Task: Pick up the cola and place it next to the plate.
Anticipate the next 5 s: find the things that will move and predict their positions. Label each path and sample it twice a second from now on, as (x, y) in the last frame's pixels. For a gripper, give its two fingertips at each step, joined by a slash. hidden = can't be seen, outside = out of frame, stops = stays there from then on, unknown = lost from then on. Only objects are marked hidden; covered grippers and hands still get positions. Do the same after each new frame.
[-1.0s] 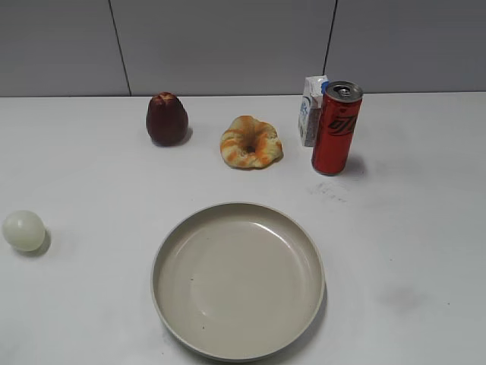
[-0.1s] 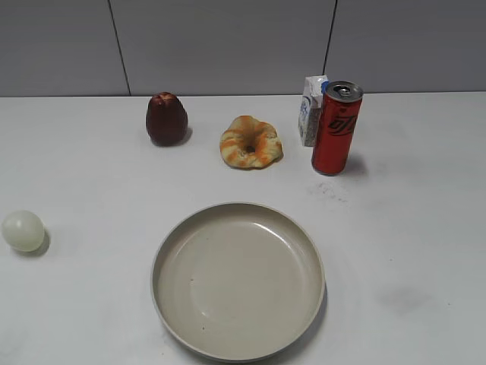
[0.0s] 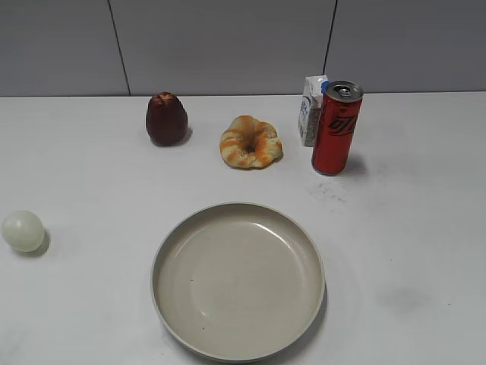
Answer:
red cola can: (336, 128) (336, 128) (336, 128) (335, 128) (287, 122) (238, 119) (159, 180) (130, 209) (126, 214) stops
black robot gripper: outside (412, 43)/(469, 42) (316, 83)/(364, 78) (315, 116)/(360, 111) (267, 111)/(312, 102) (218, 108)/(263, 95) (137, 176)/(183, 148) (108, 208)/(154, 173) (101, 207)/(151, 172) (148, 84)/(200, 75) outside

